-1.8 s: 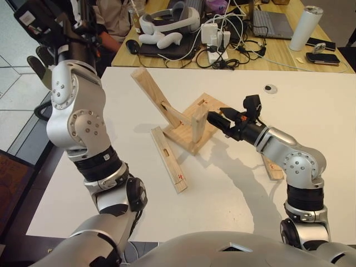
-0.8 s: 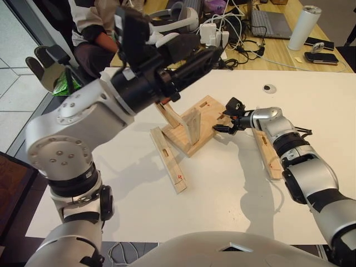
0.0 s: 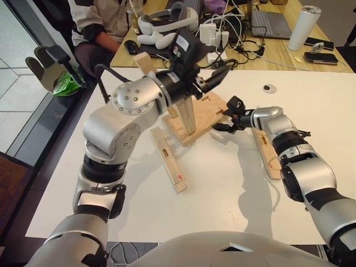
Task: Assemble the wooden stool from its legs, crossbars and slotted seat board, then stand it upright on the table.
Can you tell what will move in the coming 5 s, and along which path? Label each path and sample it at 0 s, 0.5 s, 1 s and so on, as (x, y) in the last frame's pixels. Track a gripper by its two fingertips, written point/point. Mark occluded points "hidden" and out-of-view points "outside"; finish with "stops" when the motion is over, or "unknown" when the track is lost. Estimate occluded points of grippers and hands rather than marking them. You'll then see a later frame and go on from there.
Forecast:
partly assembled wooden stool: (186, 108) (186, 108) (186, 111) (185, 112) (188, 113) (191, 115) (194, 119) (197, 130) (200, 140) (203, 147) (207, 127)
wooden leg marked 4: (169, 160) (169, 160) (169, 160) (169, 160) (166, 160) (162, 162) (159, 162) stops
left gripper: (211, 50)/(231, 66) (148, 70)/(170, 67) (98, 57)/(126, 51) (75, 47)/(105, 40) (66, 41)/(97, 34) (59, 36)/(90, 29) (55, 33)/(86, 25) (58, 37)/(88, 29) (60, 40)/(91, 33) (65, 43)/(95, 36) (68, 44)/(98, 37)
right gripper: (212, 127)/(222, 113) (209, 121)/(220, 108) (217, 147)/(222, 136) (209, 131)/(219, 119) (207, 127)/(217, 114) (208, 130)/(216, 116) (208, 132)/(215, 118) (204, 132)/(214, 119) (201, 132)/(212, 120) (196, 130)/(209, 121) (206, 116)/(217, 112)

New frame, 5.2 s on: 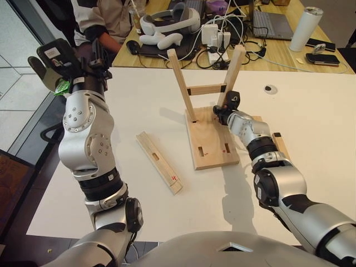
black-tipped wooden crossbar: (282, 151) (282, 151) (282, 151) (281, 151) (280, 151) (281, 151) (282, 151) (285, 96) (217, 97) (221, 97) (214, 95)
left gripper: (67, 45)/(97, 38) (81, 59)/(111, 53) (95, 81)/(121, 76) (112, 86)/(136, 81) (112, 86)/(135, 80) (111, 85)/(134, 80) (110, 82)/(133, 77) (146, 92)/(162, 86) (210, 80)/(220, 72) (207, 96)/(215, 91) (211, 98)/(216, 95)
right gripper: (214, 108)/(225, 106) (212, 109)/(225, 106) (237, 118)/(260, 110) (284, 162)/(306, 160) (281, 164)/(302, 159) (281, 166)/(301, 161) (283, 165)/(291, 162) (282, 115)/(291, 114) (225, 125)/(234, 117) (230, 118)/(239, 112) (224, 118)/(235, 111)

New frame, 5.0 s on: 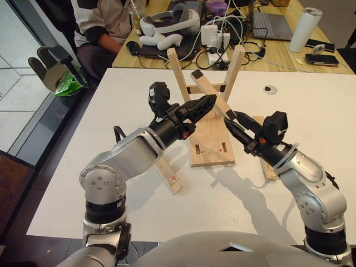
wooden leg marked 4: (159, 162) (159, 162) (159, 162) (159, 162) (159, 162) (164, 161) (170, 159) stops
black-tipped wooden crossbar: (214, 95) (201, 106) (193, 102) (186, 97) (145, 98) (133, 121) (151, 107) (158, 129) (158, 137) stops
left gripper: (211, 98)/(216, 95) (207, 97)/(213, 90) (200, 97)/(206, 91) (193, 98)/(198, 92) (154, 101)/(157, 97) (136, 125)/(140, 122) (153, 110)/(157, 106) (162, 132)/(166, 127) (161, 140)/(165, 137) (162, 142)/(166, 139) (161, 143)/(165, 140)
right gripper: (224, 118)/(235, 111) (214, 132)/(222, 123) (223, 124)/(232, 115) (232, 117)/(242, 108) (228, 130)/(239, 120) (229, 130)/(241, 120) (229, 128)/(241, 120) (240, 133)/(251, 131) stops

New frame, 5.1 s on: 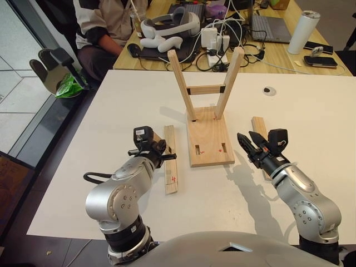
wooden leg marked 4: (170, 159) (154, 162) (164, 152) (171, 140) (169, 139) (167, 138) stops
black-tipped wooden crossbar: (157, 140) (139, 145) (154, 134) (165, 121) (162, 119) (159, 118) (159, 119) (161, 119) stops
left gripper: (161, 143)/(165, 140) (142, 147)/(146, 144) (156, 137)/(160, 134) (166, 126)/(170, 122) (164, 117)/(170, 120) (163, 112)/(169, 117) (162, 119)/(165, 115) (163, 116)/(168, 112) (156, 98)/(165, 95) (150, 81)/(162, 79) (143, 67)/(159, 65)
right gripper: (238, 133)/(249, 131) (238, 133)/(249, 131) (234, 132)/(246, 130) (231, 130)/(242, 127) (231, 130)/(242, 127) (230, 130)/(242, 127) (231, 130)/(242, 127) (230, 130)/(242, 127) (230, 127)/(242, 124) (230, 124)/(243, 121) (230, 122)/(243, 119)

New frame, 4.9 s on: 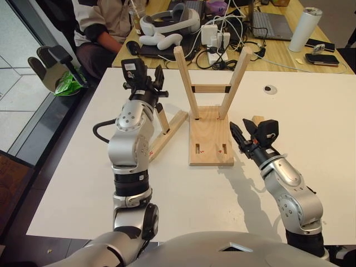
wooden leg marked 4: (166, 137) (166, 137) (166, 137) (166, 137) (166, 137) (166, 137) (166, 137) (165, 136) (164, 135) (158, 132) (154, 131)
black-tipped wooden crossbar: (162, 118) (162, 118) (162, 118) (161, 117) (162, 118) (162, 118) (162, 118) (158, 118) (154, 117) (147, 120) (142, 121)
left gripper: (144, 67)/(160, 65) (140, 66)/(155, 65) (136, 65)/(150, 66) (139, 72)/(151, 73) (151, 92)/(160, 91) (164, 111)/(170, 110) (159, 91)/(166, 88) (152, 92)/(161, 92) (145, 93)/(155, 96) (123, 91)/(135, 94) (127, 115)/(140, 119)

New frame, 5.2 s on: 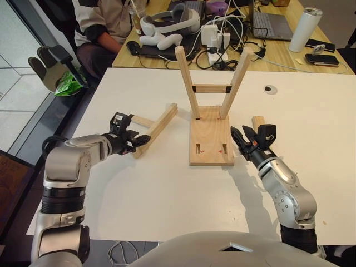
wooden leg marked 4: (154, 131) (156, 130) (157, 129) (160, 49) (192, 8) (226, 17) (232, 26) (241, 41) (248, 97) (251, 119) (252, 118)
black-tipped wooden crossbar: (142, 121) (142, 123) (142, 121) hidden hidden (235, 1) (233, 7) (229, 19) (220, 95) (218, 128) (219, 130)
left gripper: (139, 133)/(151, 137) (141, 143)/(152, 147) (144, 140)/(153, 143) (142, 58)/(139, 54) (161, 20)/(156, 9) (182, 33)/(180, 18) (152, 25)/(165, 15) (80, 4)/(127, 7) (61, 42)/(98, 39) (59, 61)/(88, 54) (58, 61)/(87, 54)
right gripper: (231, 126)/(243, 125) (230, 126)/(241, 125) (229, 124)/(240, 122) (257, 50)/(287, 46) (272, 3)/(310, 0) (275, 6)/(296, 0) (281, 15)/(286, 3) (280, 23)/(281, 11) (262, 77)/(272, 75) (252, 99)/(268, 100) (250, 100)/(266, 100)

